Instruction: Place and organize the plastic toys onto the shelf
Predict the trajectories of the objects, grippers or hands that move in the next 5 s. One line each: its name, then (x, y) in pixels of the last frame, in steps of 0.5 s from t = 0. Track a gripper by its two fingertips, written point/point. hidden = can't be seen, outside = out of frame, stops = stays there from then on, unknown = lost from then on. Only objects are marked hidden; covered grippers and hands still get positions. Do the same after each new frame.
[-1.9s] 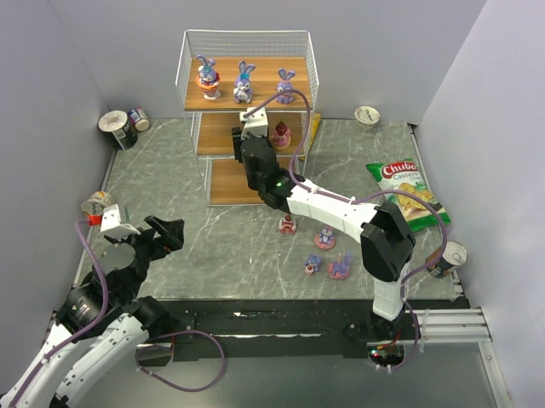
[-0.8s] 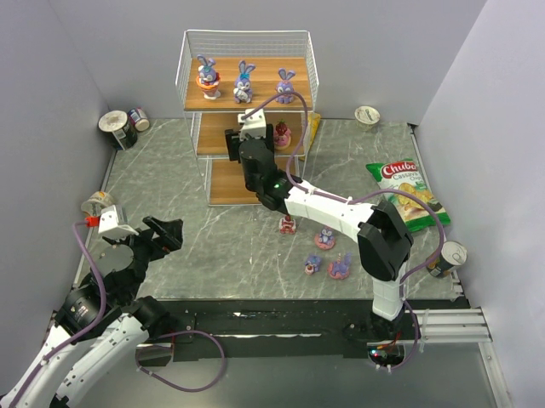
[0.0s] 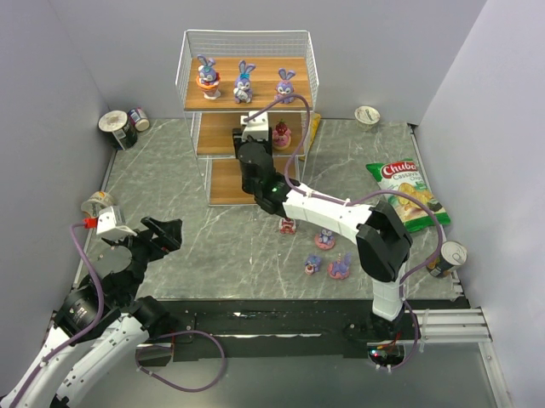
robot's right gripper: (244, 135)/(260, 134) (238, 135)/(259, 133) (240, 140)/(264, 138) (256, 153)/(256, 153) (252, 154)/(252, 154) (249, 151)/(249, 151) (244, 148)/(244, 148) (241, 143)/(241, 143) (241, 149)/(241, 149) (254, 163)/(274, 160) (283, 220)/(311, 219)

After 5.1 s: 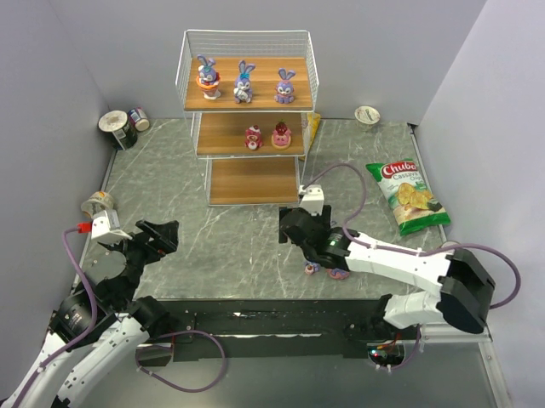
robot's right gripper: (285, 226)/(313, 225) (278, 232)/(305, 230) (276, 229)/(299, 228) (277, 224)/(300, 225) (281, 224)/(297, 225) (257, 214)/(274, 213) (216, 168)/(236, 166) (200, 161)/(220, 158) (200, 147)/(219, 145) (202, 150)/(221, 147) (203, 145)/(221, 143)

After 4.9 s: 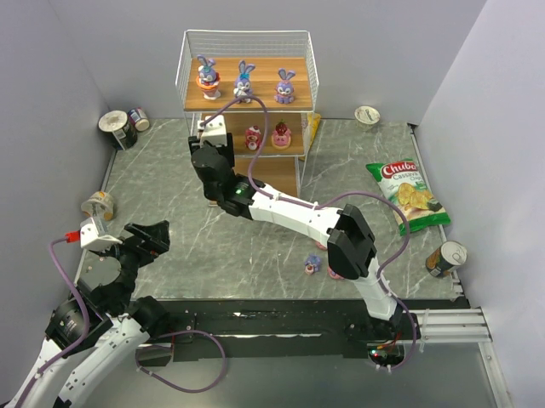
robot's left gripper: (141, 233)/(165, 221) (141, 233)/(165, 221) (141, 233)/(165, 221) (141, 233)/(165, 221) (141, 234)/(165, 221) (141, 234)/(165, 221) (142, 234)/(167, 222) (156, 229)/(181, 223) (164, 227)/(190, 224) stops
robot's right gripper: (203, 145)/(222, 143) (203, 142)/(222, 141) (207, 141)/(225, 139) (206, 145)/(229, 142) (205, 147)/(230, 144) (207, 161)/(234, 155) (274, 196)/(308, 196) (311, 239)/(338, 243) (306, 260)/(332, 262) (300, 264)/(324, 267) (299, 257)/(312, 259)

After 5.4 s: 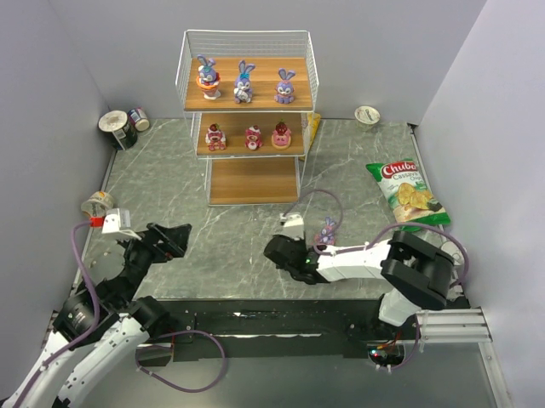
robot's left gripper: (164, 228)/(189, 224) (189, 228)/(213, 223) (183, 229)/(206, 220) (184, 234)/(207, 223) (169, 229)/(193, 220) (164, 229)/(189, 221) (163, 230)/(188, 223) (166, 230)/(191, 224) stops
robot's right gripper: (280, 254)/(293, 252) (247, 253)/(258, 246) (244, 252)/(256, 245) (245, 255)/(268, 242) (249, 267)/(272, 257) (245, 251)/(263, 246) (248, 247)/(262, 245) (266, 214)/(280, 213) (264, 201)/(278, 200) (264, 199)/(277, 198) (266, 193)/(279, 194)

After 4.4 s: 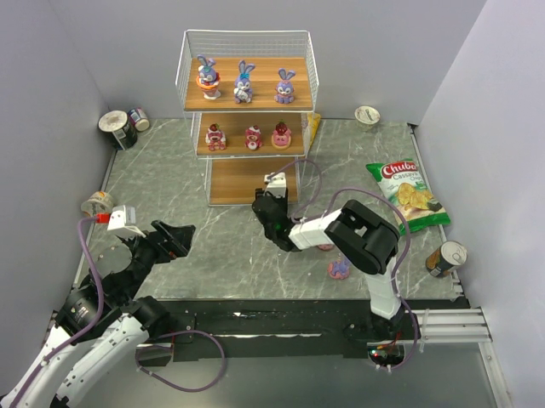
robot's right gripper: (263, 198)/(277, 198) (266, 194)/(279, 195) (267, 193)/(280, 194) (267, 194)/(283, 196) (267, 194)/(284, 196) (271, 195)/(283, 196) (270, 193)/(284, 194) (267, 191)/(286, 193) (273, 195)/(289, 196) (276, 195)/(289, 195) (273, 190)/(286, 191)

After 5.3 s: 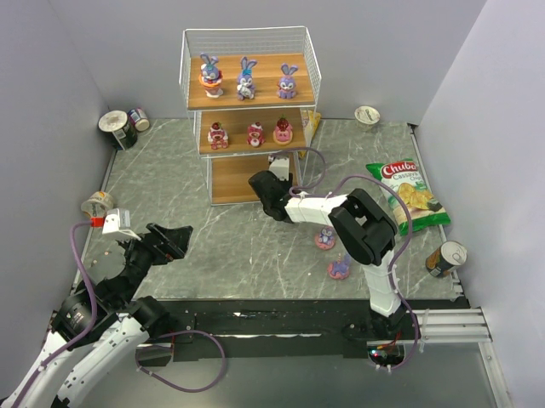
robot's left gripper: (166, 231)/(190, 226) (166, 231)/(190, 226) (166, 231)/(190, 226) (166, 231)/(190, 226) (166, 231)/(191, 226) (167, 231)/(192, 226) (170, 231)/(195, 226) (197, 222)/(220, 215) (249, 215)/(266, 211) (270, 202)/(283, 198) (272, 206)/(282, 202)
robot's right gripper: (272, 190)/(285, 191) (271, 189)/(284, 190) (271, 190)/(286, 191) (272, 190)/(284, 191) (277, 197)/(290, 197) (269, 214)/(281, 212) (262, 220)/(285, 215) (262, 227)/(289, 222) (300, 228)/(324, 231) (314, 233)/(338, 238) (317, 235)/(342, 239)

